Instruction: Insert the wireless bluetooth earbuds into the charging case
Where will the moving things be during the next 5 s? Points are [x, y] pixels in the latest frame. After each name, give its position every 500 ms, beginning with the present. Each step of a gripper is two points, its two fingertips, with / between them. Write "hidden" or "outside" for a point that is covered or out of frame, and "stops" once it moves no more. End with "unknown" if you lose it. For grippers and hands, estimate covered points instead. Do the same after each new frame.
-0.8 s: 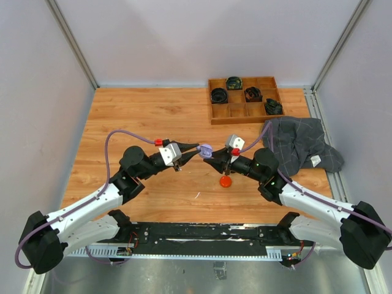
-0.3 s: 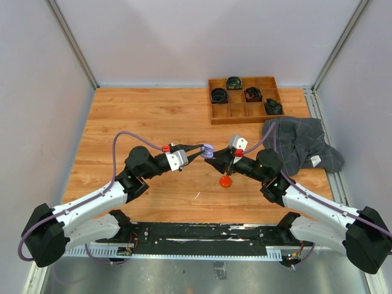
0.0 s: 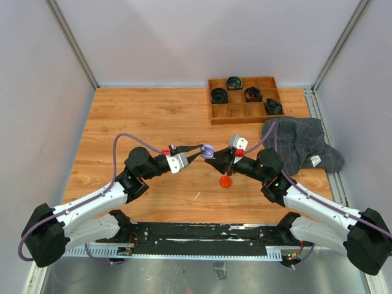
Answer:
lavender earbud charging case: [208, 151] [208, 153] [208, 153] [207, 152] [207, 151] [208, 150] [207, 152] [204, 155] [203, 157] [207, 159] [226, 161]
robot's left gripper: [204, 146]/[205, 150] [206, 151]/[207, 155] [205, 154]/[207, 161] [199, 147]/[205, 161] [198, 142]/[206, 155] [195, 142]/[204, 154] [192, 142]/[201, 153] [195, 142]/[201, 150] [202, 152]/[203, 158] [200, 151]/[199, 158] [157, 137]/[173, 141]
robot's right gripper: [205, 159]/[207, 154] [205, 160]/[207, 156] [205, 160]/[207, 155] [205, 159]/[207, 154] [205, 159]/[207, 154] [206, 158]/[208, 154] [205, 160]/[207, 155] [203, 163]/[205, 158] [201, 163]/[202, 158] [203, 165]/[204, 161] [229, 168]/[231, 166]

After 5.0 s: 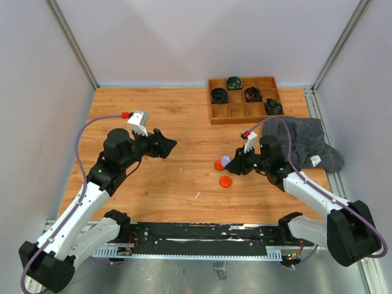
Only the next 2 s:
lavender earbud charging case: [226, 161] [230, 169] [234, 176] stops
robot's left gripper: [161, 137]/[176, 141] [131, 142]/[154, 143] [121, 142]/[143, 139] [114, 148]/[135, 144] [102, 157]/[122, 152]
robot's right gripper: [226, 167]/[229, 165] [238, 183]/[241, 183] [230, 176]/[240, 178] [248, 172]/[266, 173] [268, 164]/[291, 164]

